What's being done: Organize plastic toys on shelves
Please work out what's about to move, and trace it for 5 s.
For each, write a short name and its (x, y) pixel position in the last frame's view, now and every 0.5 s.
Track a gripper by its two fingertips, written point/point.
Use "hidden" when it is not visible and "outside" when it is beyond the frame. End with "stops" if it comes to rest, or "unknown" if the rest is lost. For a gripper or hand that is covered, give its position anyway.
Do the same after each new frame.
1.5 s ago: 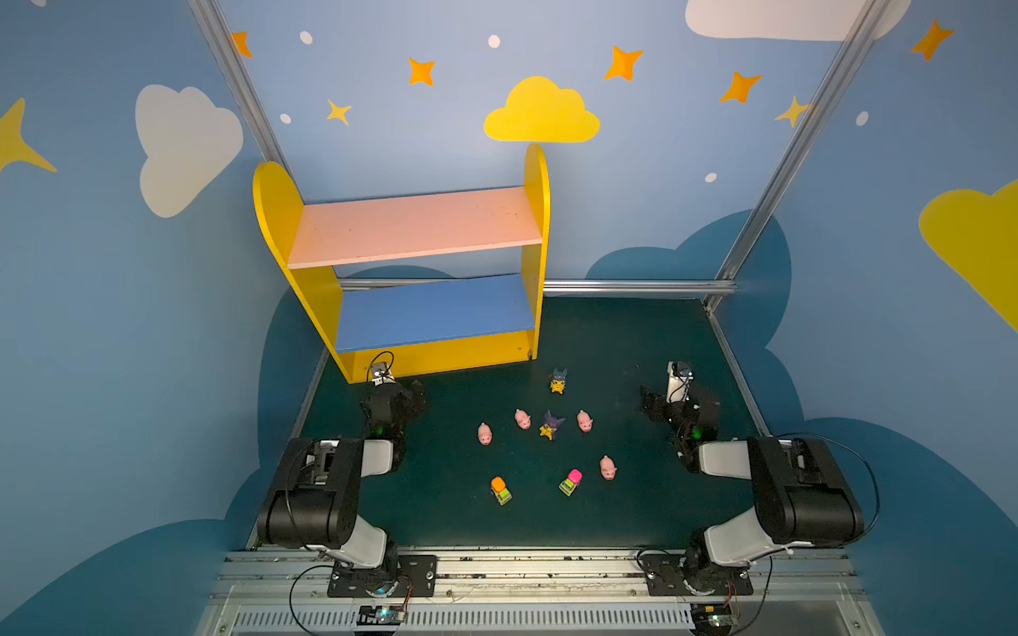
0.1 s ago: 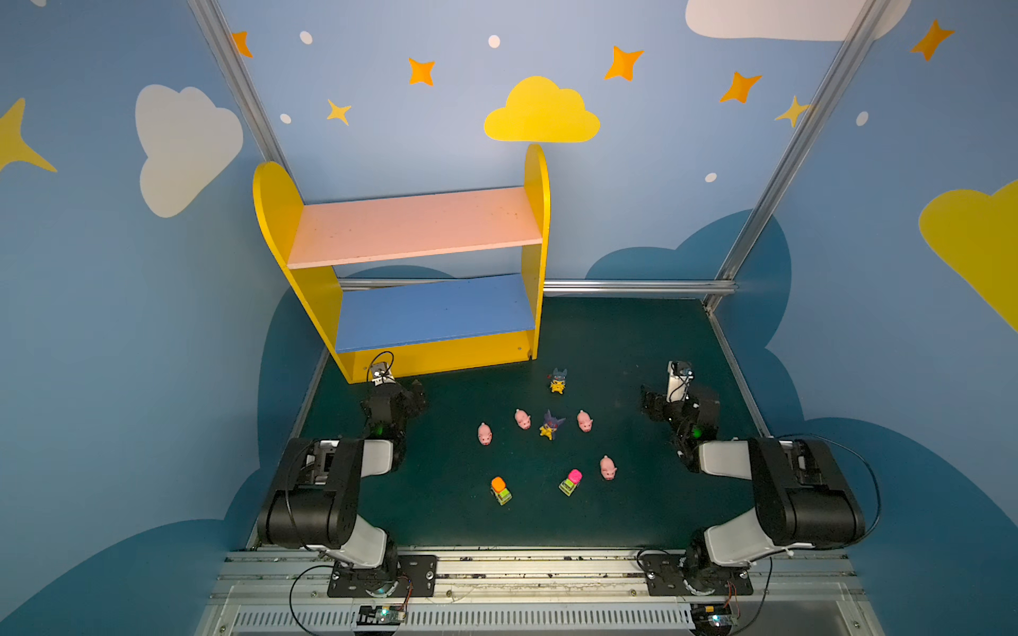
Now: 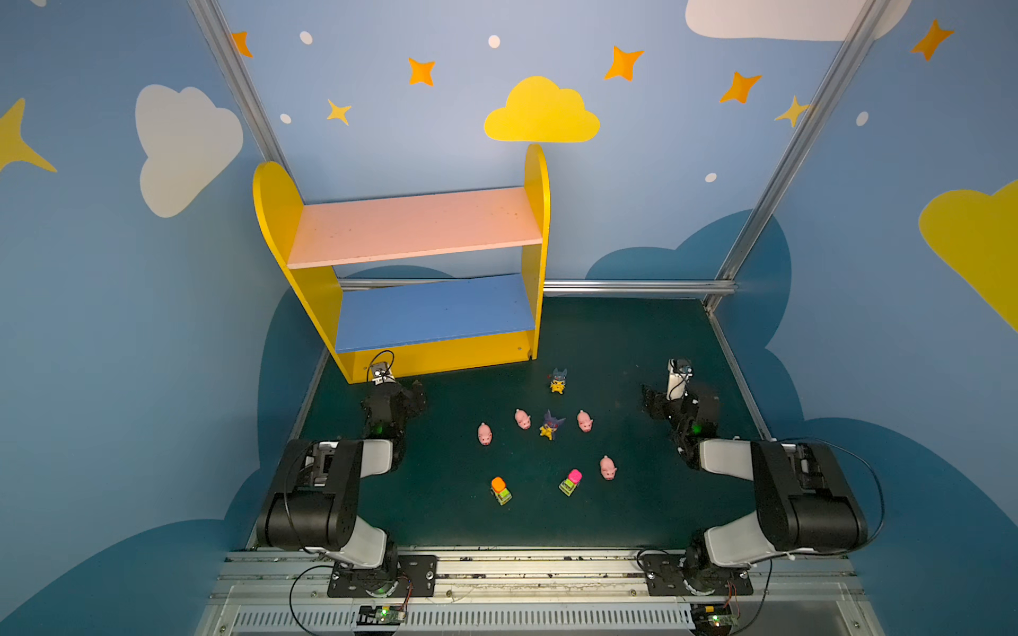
orange and green toy truck: (501, 490) (501, 490) (501, 490) (501, 490) (501, 490) (501, 490) (501, 490) (498, 476) (489, 439) (472, 400) (467, 393)
left gripper: (425, 401)/(417, 383) (428, 422)/(419, 405) (432, 444)/(421, 427) (436, 466)/(423, 448) (431, 458)/(418, 440) (426, 455)/(412, 436) (426, 452)/(410, 434) (426, 448)/(410, 430) (425, 440)/(409, 422) (426, 430)/(410, 412) (423, 428)/(408, 410)
right gripper: (644, 407)/(646, 388) (618, 436)/(615, 416) (591, 464)/(583, 443) (565, 493)/(552, 471) (523, 507)/(511, 485) (503, 504)/(490, 485) (504, 504)/(493, 488) (500, 486)/(492, 473) (492, 446)/(484, 434) (472, 405)/(466, 395) (467, 397)/(461, 388)

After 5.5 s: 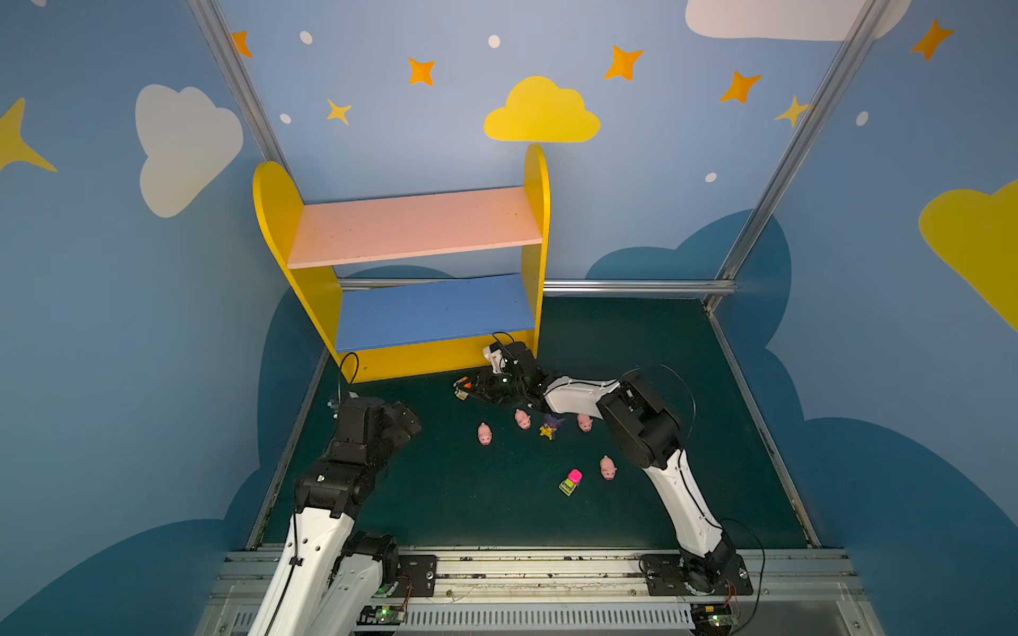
orange and green toy truck: (463, 388) (462, 378) (457, 368) (455, 362) (453, 359) stops
right gripper: (463, 391)/(456, 383) (462, 381)/(455, 373) (457, 371)/(451, 363) (456, 365)/(450, 357) (454, 362)/(448, 354) (452, 358)/(446, 352) (453, 360)/(445, 350) (454, 362)/(447, 351) (459, 369)/(452, 358) (466, 379)/(458, 368) (471, 396)/(463, 385)

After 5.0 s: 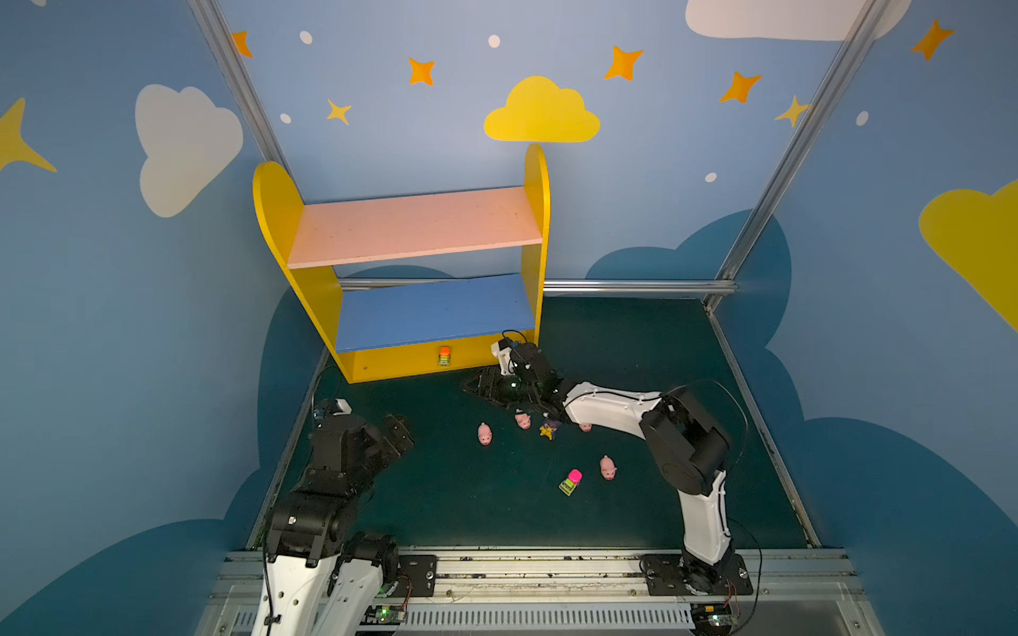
pink and green toy truck: (571, 482) (571, 482) (571, 482) (571, 482) (571, 482) (570, 484) (566, 478) (533, 438) (505, 400) (494, 381) (487, 380)
left gripper: (412, 444)/(396, 418) (422, 452)/(409, 426) (466, 458)/(459, 435) (482, 460)/(477, 437) (479, 456)/(473, 433) (475, 454)/(467, 429) (469, 453)/(461, 428) (458, 453)/(450, 428) (443, 452)/(434, 427) (435, 449)/(425, 425) (434, 445)/(423, 421)
right gripper: (471, 396)/(463, 385) (509, 440)/(503, 423) (554, 473)/(550, 451) (572, 488)/(566, 466) (575, 493)/(563, 474) (576, 492)/(562, 480) (572, 483)/(559, 474) (537, 443)/(527, 432) (508, 404)/(499, 393) (497, 385)/(487, 375) (490, 383)/(480, 374)

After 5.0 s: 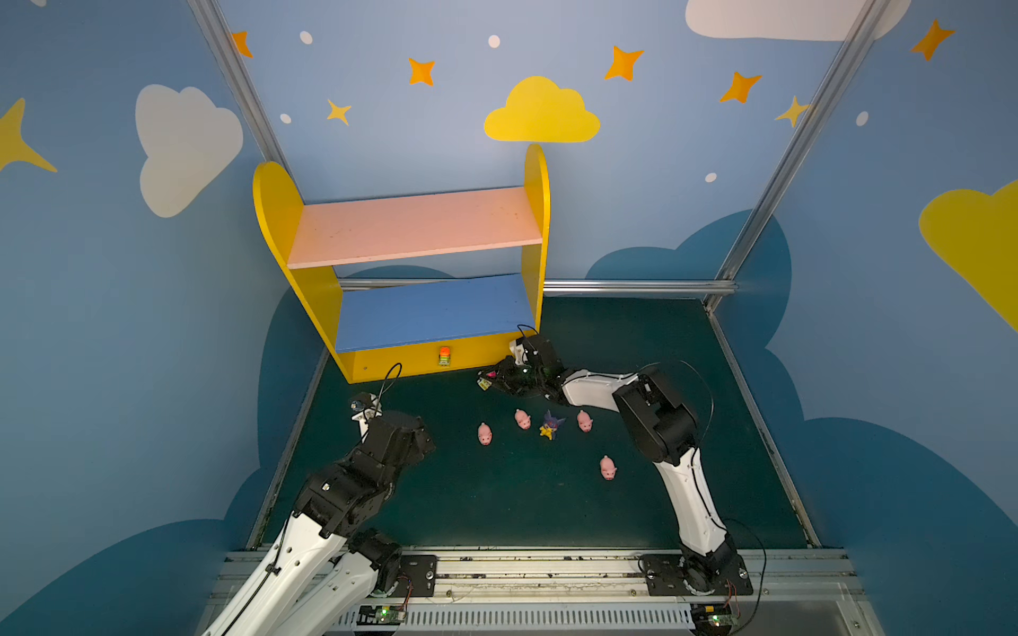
pink and green toy truck: (487, 380) (484, 374) (480, 366) (479, 359) (477, 356) (474, 355) (470, 360) (469, 361) stops
left gripper: (434, 445)/(423, 421) (433, 440)/(420, 417) (431, 440)/(418, 417) (429, 437)/(418, 413) (429, 433)/(418, 409) (429, 430)/(417, 405) (428, 429)/(414, 403) (427, 431)/(411, 404) (422, 436)/(406, 409) (418, 442)/(402, 417) (415, 445)/(401, 418)
right gripper: (490, 383)/(480, 374) (487, 377)/(477, 367) (482, 369)/(474, 359) (482, 363)/(472, 353) (479, 359)/(470, 351) (477, 357)/(468, 350) (477, 357)/(468, 347) (477, 358)/(466, 347) (478, 363)/(466, 352) (476, 370)/(464, 359) (477, 382)/(468, 370)

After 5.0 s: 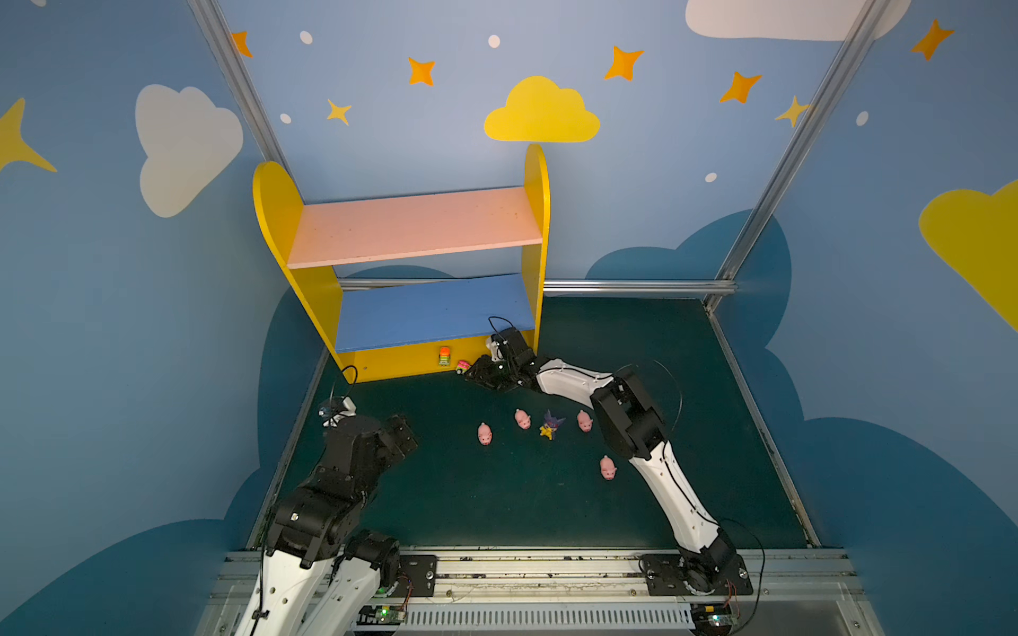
left gripper: (415, 445)/(401, 418) (412, 450)/(398, 421) (412, 450)/(398, 421) (416, 447)/(401, 420) (424, 439)/(409, 414) (445, 415)/(430, 395) (466, 398)/(451, 384) (475, 383)/(457, 374) (480, 381)/(458, 375) (470, 393)/(454, 380) (469, 386)/(453, 375)
right gripper: (477, 382)/(468, 370) (479, 393)/(468, 380) (479, 385)/(469, 370) (483, 387)/(472, 374) (489, 387)/(480, 374) (502, 377)/(495, 363) (544, 381)/(538, 365) (571, 379)/(563, 364) (576, 378)/(568, 364) (576, 378)/(568, 364) (584, 380)/(577, 367)

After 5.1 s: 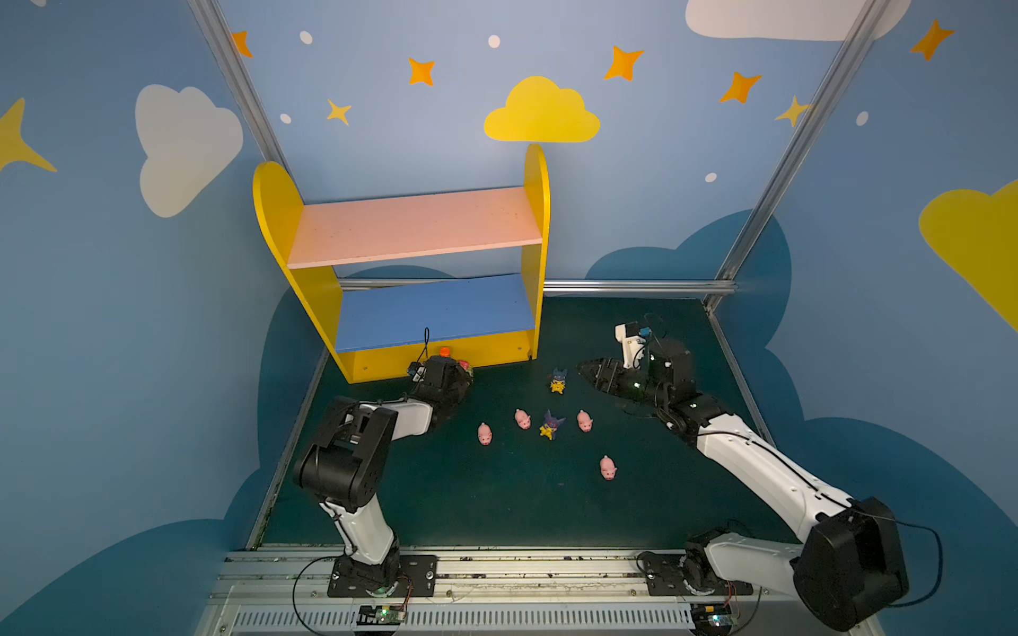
left gripper: (469, 385)/(453, 374) (471, 381)/(456, 370) (473, 377)/(459, 367) (474, 376)/(461, 366) (472, 382)/(460, 369) (461, 399)/(450, 384) (445, 408)/(434, 392) (427, 427)/(412, 409) (419, 434)/(403, 415) (415, 436)/(398, 415) (414, 437)/(395, 416)
right gripper: (585, 380)/(579, 367) (592, 380)/(585, 367) (598, 380)/(592, 367) (603, 380)/(596, 368) (603, 382)/(596, 369) (595, 386)/(589, 373) (540, 404)/(532, 390) (498, 406)/(489, 392) (480, 400)/(472, 385) (473, 393)/(468, 376) (469, 391)/(466, 375)

